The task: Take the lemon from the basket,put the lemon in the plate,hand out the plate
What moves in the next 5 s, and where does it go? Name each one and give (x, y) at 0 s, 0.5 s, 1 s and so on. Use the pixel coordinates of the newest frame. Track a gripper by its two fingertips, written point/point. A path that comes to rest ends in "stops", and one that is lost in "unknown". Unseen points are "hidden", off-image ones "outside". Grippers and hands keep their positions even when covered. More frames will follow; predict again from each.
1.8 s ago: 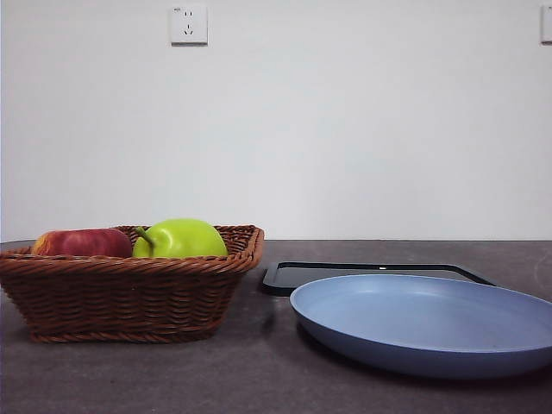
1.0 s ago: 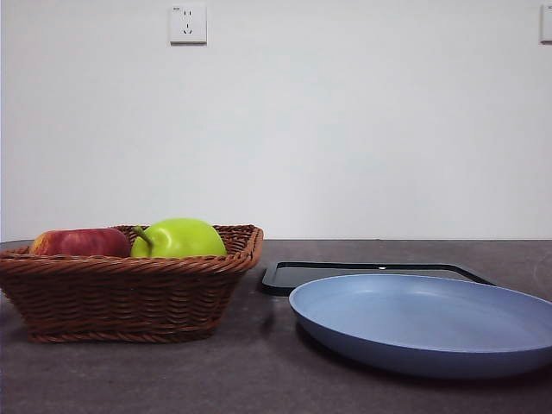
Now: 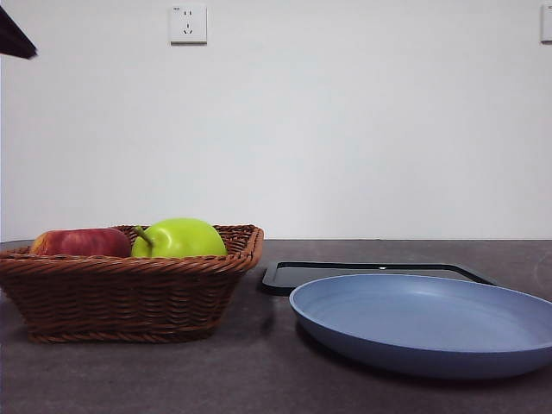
blue plate: (431, 325) (431, 325) (434, 327) (445, 298) (454, 233) (455, 239) (455, 249) (455, 255) (450, 257) (446, 257) (409, 244)
yellow lemon: hidden hidden hidden hidden hidden hidden (228, 91) (394, 125) (445, 179) (458, 226) (411, 220)
left gripper: (34, 54)/(69, 0) (53, 75)/(95, 25) (65, 89)/(111, 41) (77, 102)/(126, 62) (132, 162)/(185, 144) (141, 236)/(189, 229) (188, 130)/(243, 117) (351, 130)/(439, 122) (395, 180)/(491, 179) (397, 188)/(491, 180) outside
right gripper: outside outside (534, 307)/(550, 326) (549, 324)/(550, 329) outside outside outside outside outside outside (473, 228)/(483, 230)

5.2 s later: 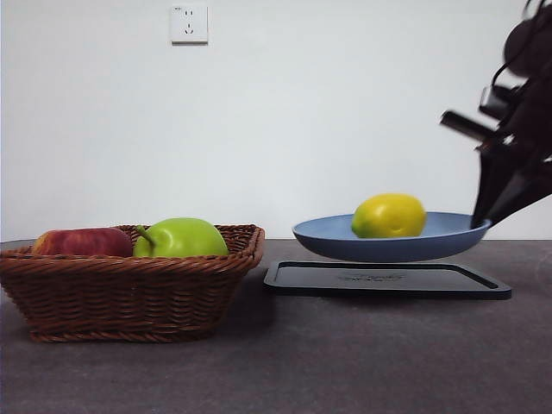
blue plate: (392, 237) (373, 265) stops
yellow lemon: (389, 217) (373, 251) stops
right gripper: (473, 228)/(483, 230) (446, 264)/(455, 268) (439, 237)/(477, 254) (482, 145)/(490, 148) (497, 90)/(502, 96) (529, 54)/(533, 61) (528, 59)/(532, 66) stops

